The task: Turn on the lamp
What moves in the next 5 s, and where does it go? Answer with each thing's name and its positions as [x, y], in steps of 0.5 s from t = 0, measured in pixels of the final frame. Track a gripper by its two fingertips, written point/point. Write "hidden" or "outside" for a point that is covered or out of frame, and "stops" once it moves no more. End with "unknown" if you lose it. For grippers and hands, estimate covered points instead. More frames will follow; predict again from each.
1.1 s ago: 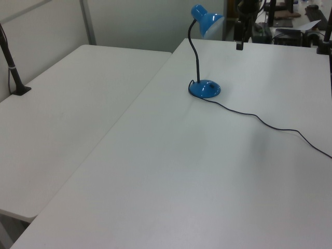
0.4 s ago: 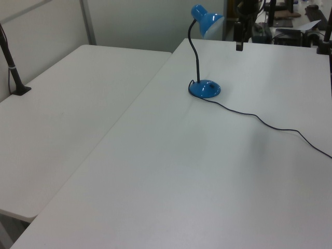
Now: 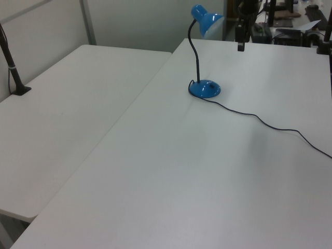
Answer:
gripper: [246, 40]/[241, 50] [244, 47]/[244, 47] [236, 52]/[236, 52] [216, 69]/[216, 69] [210, 76]/[210, 76] [211, 79]/[210, 79] [213, 80]/[213, 80] [212, 83]/[212, 83] [211, 83]/[211, 83] [212, 82]/[212, 82] [223, 82]/[223, 83]

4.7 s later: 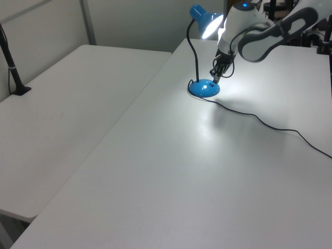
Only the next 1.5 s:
gripper: [216, 82]/[216, 82] [228, 81]/[228, 81] [240, 61]/[238, 64] [246, 37]/[237, 48]

